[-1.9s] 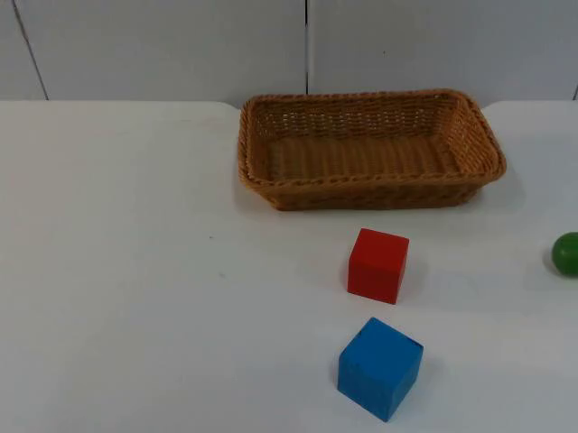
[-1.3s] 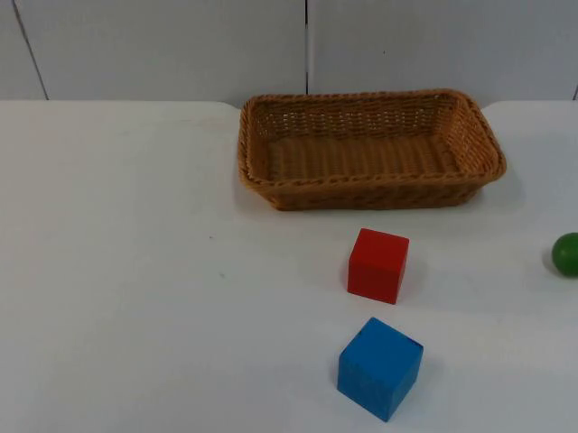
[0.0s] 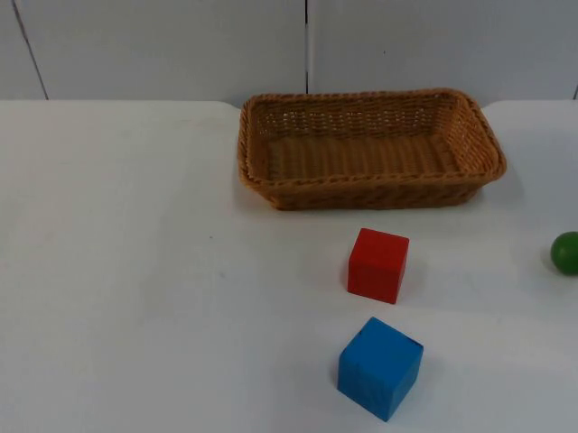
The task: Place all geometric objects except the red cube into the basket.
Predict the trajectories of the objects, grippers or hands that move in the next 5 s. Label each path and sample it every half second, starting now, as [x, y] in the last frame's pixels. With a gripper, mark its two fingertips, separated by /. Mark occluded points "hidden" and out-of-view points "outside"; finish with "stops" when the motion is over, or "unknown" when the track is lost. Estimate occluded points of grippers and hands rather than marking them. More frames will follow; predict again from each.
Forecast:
blue cube: [380, 369] [380, 369] [380, 369] [380, 369] [373, 367] [361, 355] [387, 182] hidden [358, 70] [339, 125] [331, 134]
left gripper: outside [27, 149]/[158, 203] [230, 266]/[357, 316] [294, 311]/[406, 363] [321, 334]/[401, 369] [324, 332]/[390, 363] [350, 161]/[416, 196] outside [329, 61]/[385, 81] [313, 118]/[366, 136] [280, 110]/[372, 128]

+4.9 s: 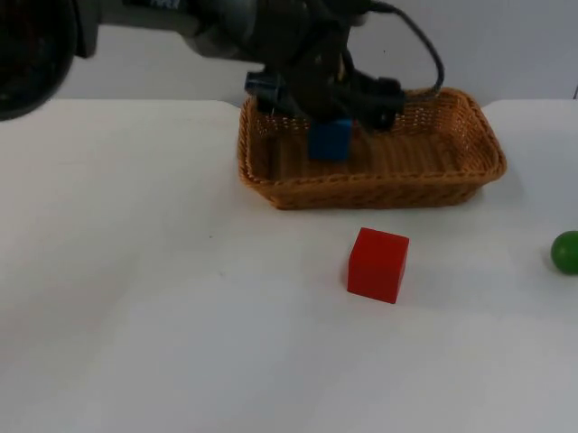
right gripper: outside outside outside outside outside [511, 240]/[576, 247] [516, 256]/[576, 262] [518, 271]/[576, 275] [528, 264]/[576, 267] [543, 241]/[576, 245] outside

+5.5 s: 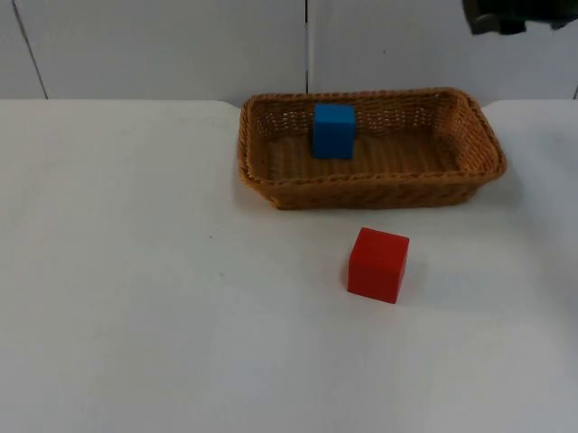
green ball: hidden hidden hidden [445, 163] [456, 166] stops
right gripper: [506, 31]/[553, 25] [431, 108]/[472, 103] [395, 136]/[458, 122] [387, 138]/[470, 117] outside outside outside outside outside outside outside

